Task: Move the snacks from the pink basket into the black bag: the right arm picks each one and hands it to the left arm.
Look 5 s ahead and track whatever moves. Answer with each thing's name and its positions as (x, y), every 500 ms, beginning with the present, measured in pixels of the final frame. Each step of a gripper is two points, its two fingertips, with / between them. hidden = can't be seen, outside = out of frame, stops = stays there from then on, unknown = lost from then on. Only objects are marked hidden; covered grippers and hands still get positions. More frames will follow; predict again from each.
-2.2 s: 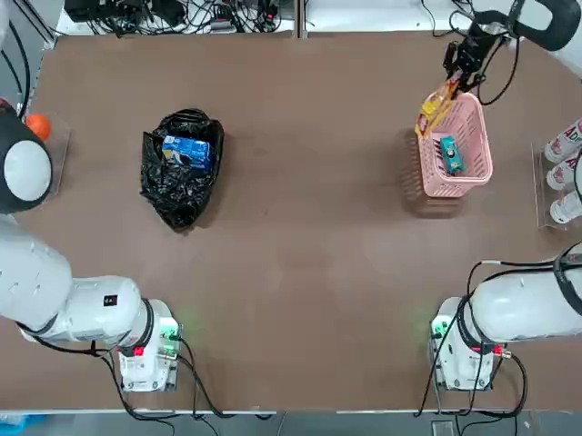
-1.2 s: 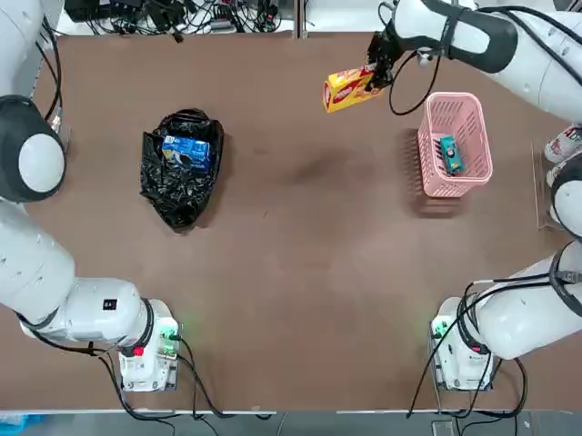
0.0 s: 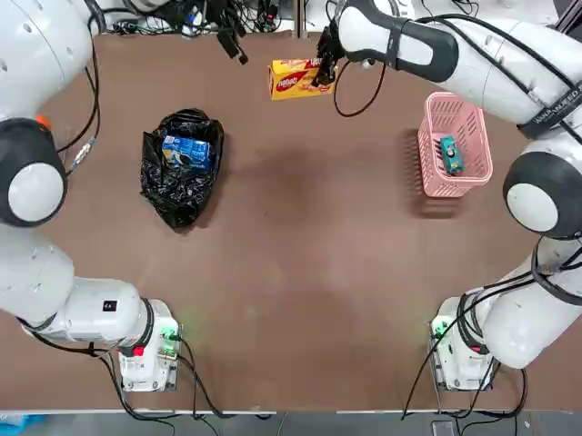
yellow wafer box: (301, 78) (297, 78) (293, 77) (289, 80) (289, 79) (287, 79) (283, 78) (243, 86) (181, 103) (175, 134) (173, 154)
left gripper: (245, 64)/(247, 35) (250, 75)/(252, 46) (256, 86)/(257, 57) (262, 92)/(262, 63) (269, 95)/(266, 65) (266, 89)/(264, 71) (261, 87)/(259, 70) (218, 87)/(217, 68) (148, 94)/(156, 77) (145, 127)/(155, 110) (143, 146)/(156, 129)
right gripper: (316, 84)/(319, 63) (311, 84)/(315, 62) (306, 84)/(311, 62) (303, 87)/(307, 64) (302, 87)/(307, 63) (301, 86)/(305, 62) (301, 85)/(304, 60) (311, 87)/(307, 53) (349, 86)/(328, 62) (393, 66)/(365, 57) (428, 61)/(396, 60)

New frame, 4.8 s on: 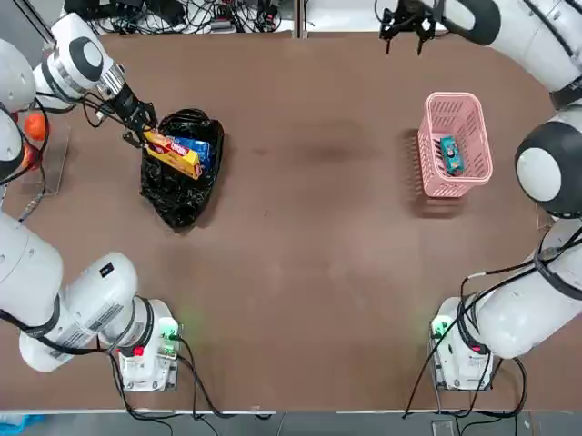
left gripper: (143, 146)/(154, 130) (143, 146)/(159, 127) (143, 145)/(164, 124) (143, 134)/(167, 113) (141, 109)/(165, 89) (139, 84)/(164, 64) (129, 56)/(156, 41) (115, 31)/(145, 23) stops
right gripper: (419, 54)/(387, 54) (441, 70)/(410, 70) (463, 86)/(434, 86) (475, 99)/(448, 99) (470, 108)/(446, 107) (466, 117)/(444, 116) (463, 126)/(442, 124) (462, 134)/(440, 131) (459, 138)/(438, 137) (458, 143)/(436, 142) (458, 146)/(437, 145)

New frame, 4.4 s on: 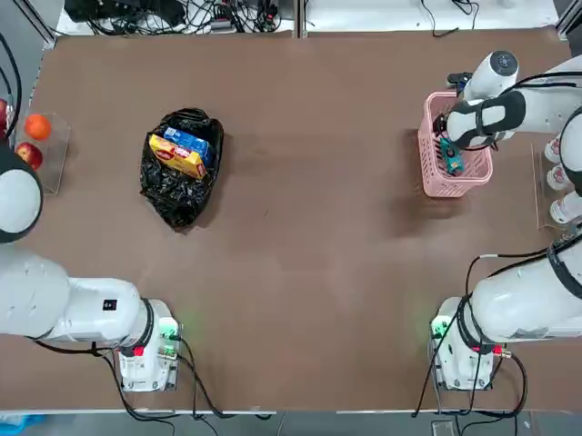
left gripper: (113, 28)/(143, 20) (113, 30)/(143, 22) (113, 32)/(144, 24) (113, 34)/(145, 25) (111, 37)/(144, 31) (109, 40)/(142, 36) stops
right gripper: (457, 143)/(436, 142) (458, 145)/(437, 145) (459, 147)/(439, 148) (459, 150)/(440, 151) (458, 151)/(440, 152) (457, 153)/(439, 153) (456, 155)/(438, 155) (455, 155)/(438, 155) (454, 155)/(440, 155) stops

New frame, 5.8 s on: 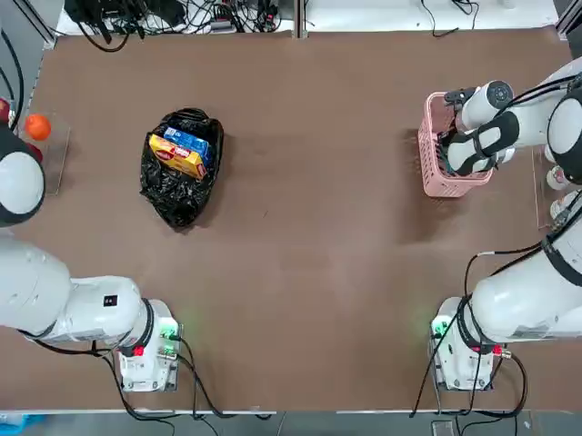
teal snack packet: (448, 156) (454, 154) (460, 151) (467, 148) (463, 137) (455, 121) (439, 108) (411, 99) (383, 88) (356, 68) (336, 58)
left gripper: (110, 43)/(144, 38) (106, 35)/(140, 32) (105, 32)/(139, 29) (104, 30)/(137, 25) (105, 30)/(139, 25) (131, 36)/(156, 22) (163, 39)/(182, 17) (204, 35)/(220, 12) (247, 47)/(264, 20) (273, 62)/(298, 31) (286, 71)/(313, 39)
right gripper: (451, 151)/(442, 151) (456, 147)/(447, 148) (461, 144)/(452, 145) (466, 140)/(457, 142) (462, 128)/(454, 130) (455, 113)/(448, 112) (441, 100)/(434, 98) (414, 92)/(408, 89) (389, 81)/(385, 77) (366, 67)/(362, 61) (346, 60)/(344, 52)

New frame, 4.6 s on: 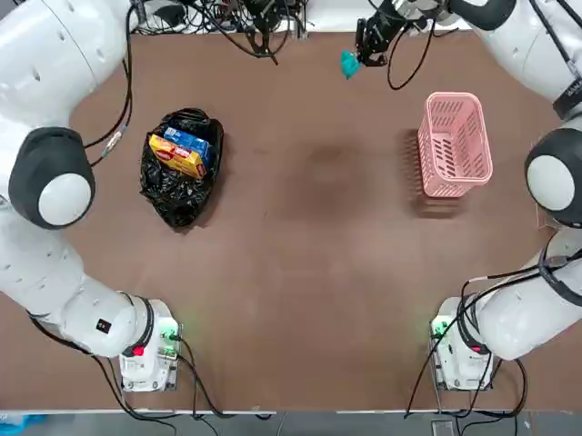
teal snack packet: (350, 64) (332, 57) (325, 55) (323, 54) (323, 53) (323, 53) (321, 54) (307, 55) (291, 55) (241, 65) (188, 95)
left gripper: (277, 64)/(304, 33) (288, 73)/(316, 41) (299, 78)/(325, 45) (302, 74)/(325, 42) (303, 71)/(325, 36) (310, 73)/(330, 42) (311, 65)/(325, 46) (298, 59)/(309, 45) (281, 54)/(290, 44) (231, 59)/(239, 51) (176, 84)/(184, 79)
right gripper: (361, 64)/(357, 57) (343, 59)/(341, 51) (336, 59)/(334, 51) (334, 58)/(332, 50) (334, 57)/(332, 49) (334, 57)/(332, 49) (332, 59)/(330, 48) (333, 63)/(327, 44) (335, 67)/(325, 38) (351, 67)/(334, 37) (382, 65)/(358, 44)

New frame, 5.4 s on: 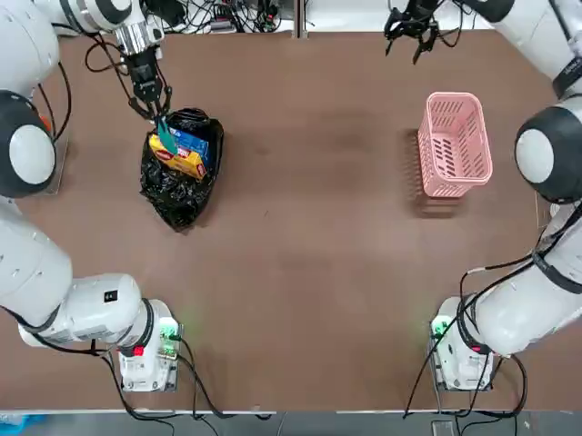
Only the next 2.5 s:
teal snack packet: (166, 136) (167, 154) (163, 164) (157, 173) stops
left gripper: (155, 122)/(164, 118) (156, 138)/(166, 135) (152, 128)/(168, 121) (147, 110)/(171, 100) (136, 79)/(164, 63) (123, 49)/(154, 39)
right gripper: (414, 64)/(386, 54) (455, 52)/(427, 48) (478, 49)/(448, 47) (496, 47)/(464, 47) (509, 41)/(475, 44) (527, 42)/(491, 43)

